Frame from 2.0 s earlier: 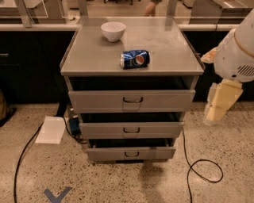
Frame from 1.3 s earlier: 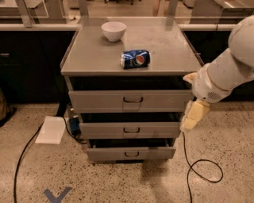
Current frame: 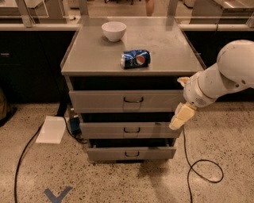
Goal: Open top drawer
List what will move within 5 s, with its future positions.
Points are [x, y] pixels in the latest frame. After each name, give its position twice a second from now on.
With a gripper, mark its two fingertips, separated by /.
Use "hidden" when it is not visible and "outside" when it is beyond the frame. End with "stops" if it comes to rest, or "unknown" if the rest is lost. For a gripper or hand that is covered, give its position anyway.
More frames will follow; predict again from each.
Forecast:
gray top drawer: [132, 95] [132, 95] [132, 95] [132, 95] [132, 95] [132, 95] [132, 95] [132, 95] [133, 99] [133, 103] [133, 103]
robot gripper with yellow fingers: [178, 80]/[172, 128] [163, 80]/[162, 127] [154, 80]/[155, 124] [150, 83]/[152, 125] [150, 86]/[151, 127] [149, 88]/[150, 126] [149, 88]/[151, 125] [149, 88]/[152, 124] [149, 92]/[155, 128] [150, 97]/[157, 134] [150, 98]/[156, 137]

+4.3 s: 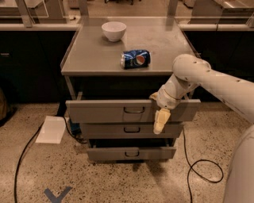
gray top drawer: [133, 102] [133, 103] [133, 106] [134, 111] [134, 111] [134, 112] [134, 115] [134, 117] [134, 119] [134, 121] [135, 123]
robot gripper with yellow fingers: [150, 97]/[157, 132] [150, 98]/[156, 136] [148, 101]/[156, 138] [148, 107]/[155, 144] [147, 106]/[154, 145] [148, 110]/[155, 148] [152, 115]/[158, 156] [154, 118]/[160, 160] [154, 122]/[161, 164] [155, 125]/[162, 168] [155, 128]/[162, 172]

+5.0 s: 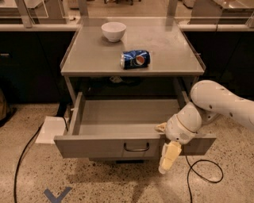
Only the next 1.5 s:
gray top drawer: [135, 123] [135, 129] [135, 134] [136, 138]
robot gripper with yellow fingers: [155, 128]/[162, 172] [162, 138]/[171, 183] [168, 149]/[179, 195] [172, 155]/[184, 201]

